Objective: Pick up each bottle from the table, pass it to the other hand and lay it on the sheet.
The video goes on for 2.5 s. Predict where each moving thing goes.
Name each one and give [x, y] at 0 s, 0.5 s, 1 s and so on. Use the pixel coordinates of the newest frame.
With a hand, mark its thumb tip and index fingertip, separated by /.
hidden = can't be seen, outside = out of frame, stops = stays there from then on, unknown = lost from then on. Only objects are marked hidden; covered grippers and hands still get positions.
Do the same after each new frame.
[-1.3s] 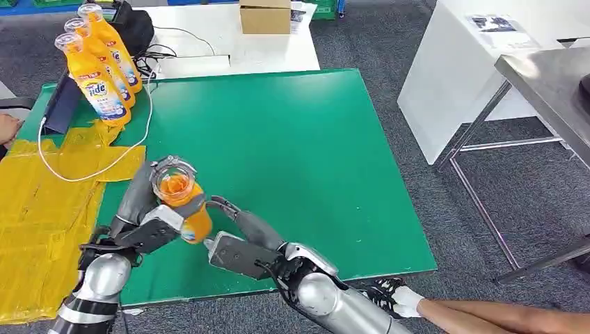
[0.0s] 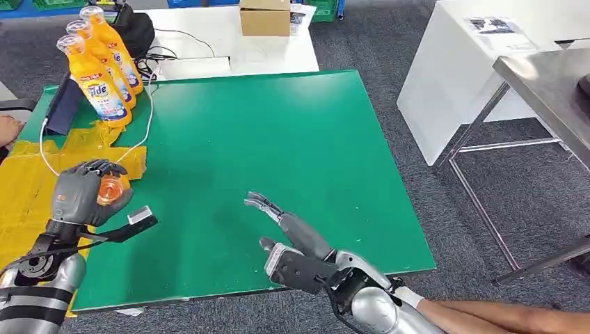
orange detergent bottle: [103, 187] [109, 196] [81, 236] [77, 239] [76, 245] [66, 243]
left robot hand: [129, 192]/[125, 172] [149, 211]/[159, 188] [141, 228]/[149, 205] [138, 229]/[146, 199] [168, 221]/[168, 189] [55, 193]/[102, 143]
right robot hand: [261, 241]/[244, 201] [250, 244]/[231, 204] [237, 243]/[217, 204] [227, 245]/[207, 207] [243, 249]/[227, 208] [308, 209]/[295, 155]
human hand: outside outside outside [6, 169]/[15, 180] [46, 222]/[38, 239] [22, 221]/[20, 237]

